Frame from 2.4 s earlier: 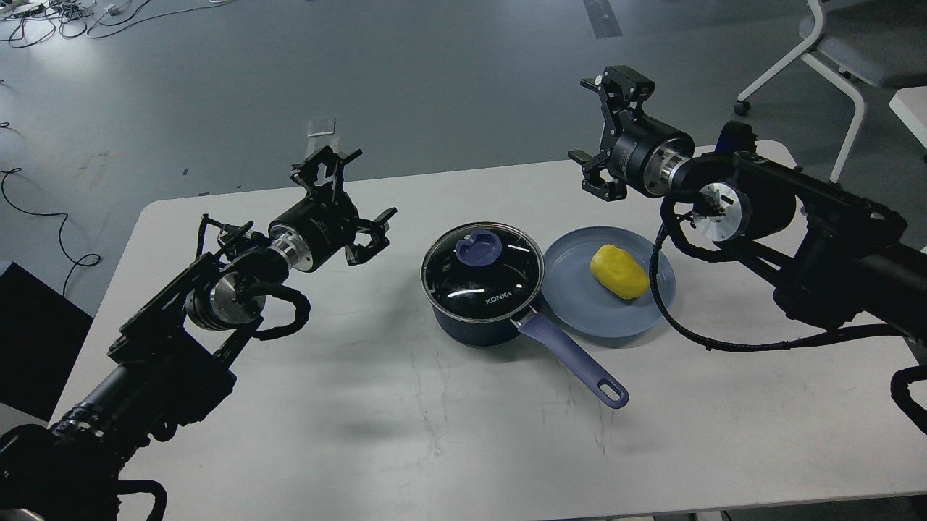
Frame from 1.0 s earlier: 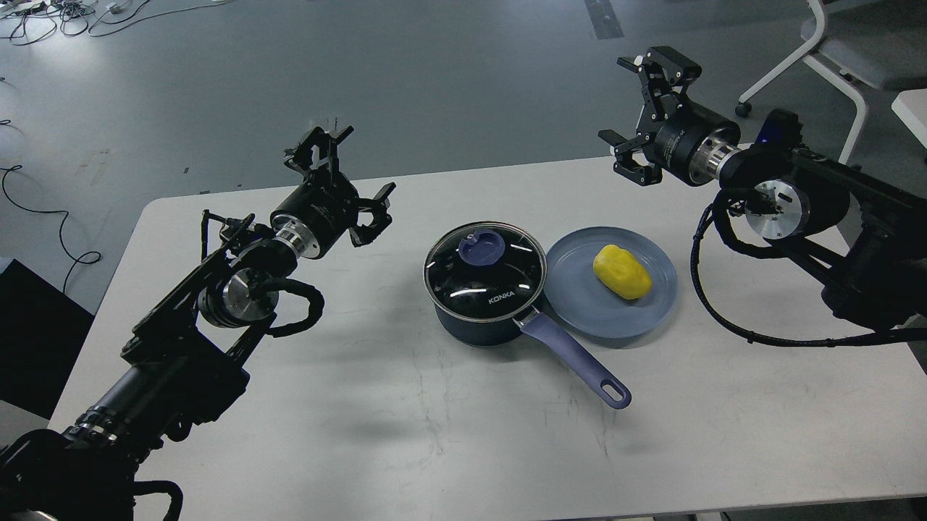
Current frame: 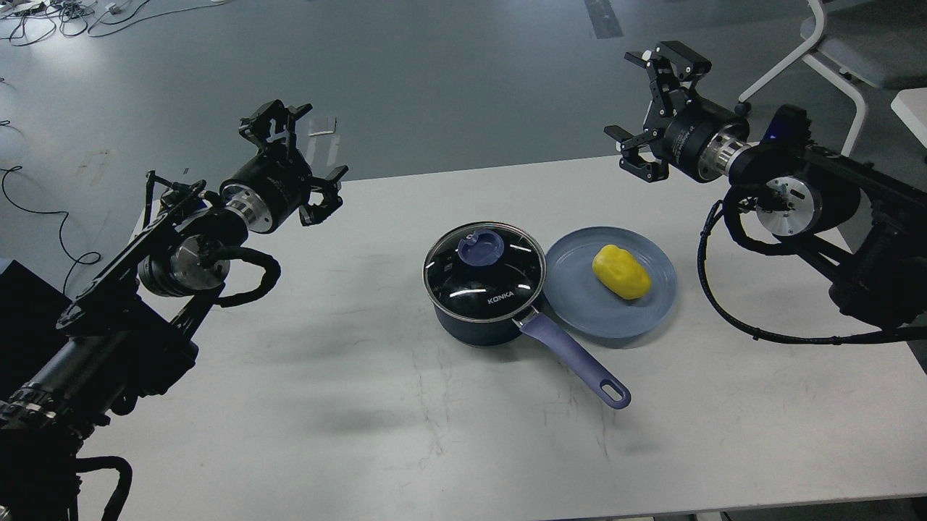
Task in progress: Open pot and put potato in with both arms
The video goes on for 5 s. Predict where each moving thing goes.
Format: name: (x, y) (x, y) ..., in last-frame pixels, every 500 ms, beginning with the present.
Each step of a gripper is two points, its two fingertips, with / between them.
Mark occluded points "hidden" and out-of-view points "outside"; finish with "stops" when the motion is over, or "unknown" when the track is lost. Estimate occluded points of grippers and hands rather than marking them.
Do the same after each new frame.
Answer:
robot's left gripper: (307, 103)/(343, 159) (295, 70)/(292, 123) (382, 101)/(336, 106) (497, 184)/(449, 148) (541, 234)/(498, 190) (532, 256)/(489, 216) (527, 262)/(484, 224) (519, 269)/(477, 232) (517, 269)/(475, 232) (519, 263)/(491, 240) (501, 260)/(477, 240)
robot's right gripper: (626, 54)/(604, 123) (668, 52)/(642, 119) (692, 69)/(665, 133) (697, 85)/(671, 148) (694, 91)/(668, 153) (694, 96)/(669, 157) (693, 100)/(668, 161) (692, 100)/(668, 161) (694, 101)/(669, 163) stops

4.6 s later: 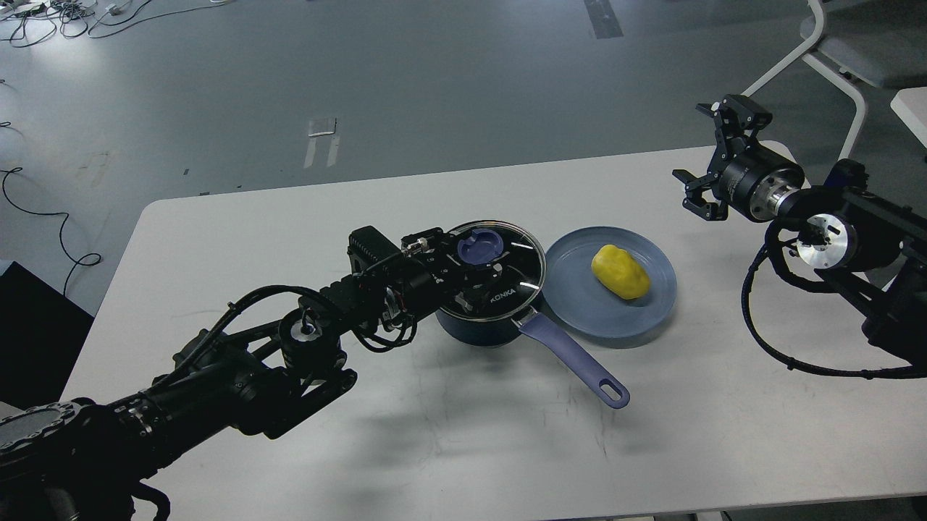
glass lid with blue knob: (485, 269) (471, 268) (431, 250) (314, 258) (311, 297) (322, 317) (330, 326) (318, 322) stops
robot's left gripper: (514, 261)/(490, 241) (497, 261)/(472, 240) (461, 230)/(435, 209) (328, 249)/(300, 234) (333, 288)/(305, 275) (341, 309)/(308, 293) (347, 318)/(304, 299) (360, 284)/(319, 266) (265, 27)/(273, 87) (279, 62)/(285, 122) (276, 57)/(282, 117)
robot's right gripper: (698, 105)/(674, 166) (698, 107)/(674, 168) (690, 113)/(667, 174) (691, 115)/(668, 176) (688, 124)/(668, 183) (687, 125)/(667, 185) (688, 125)/(669, 185) (687, 131)/(669, 190) (614, 131)/(638, 164) (616, 268)/(650, 251) (603, 281)/(619, 269)

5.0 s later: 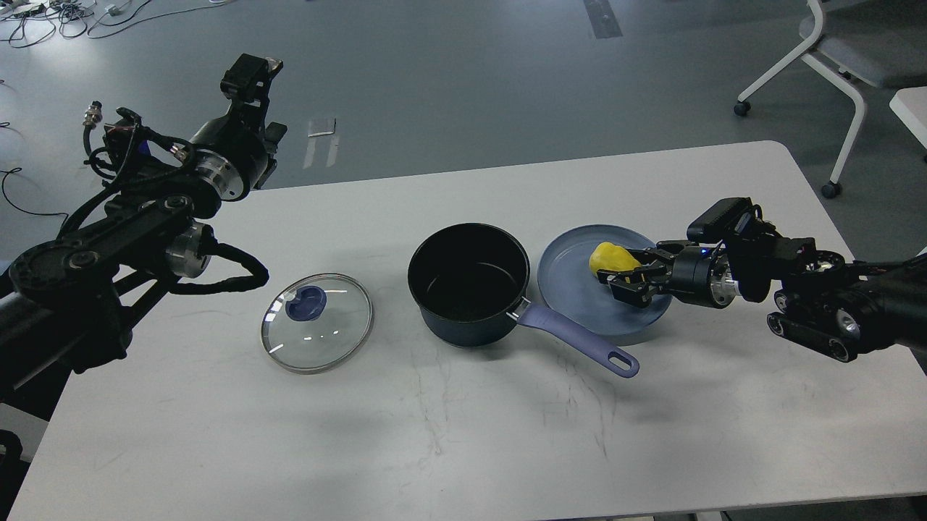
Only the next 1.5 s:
yellow potato: (617, 265) (563, 200) (455, 228) (445, 292)
robot's right gripper: (603, 281)/(619, 268) (544, 213)/(559, 200) (437, 248)/(473, 216) (431, 195)/(471, 179)

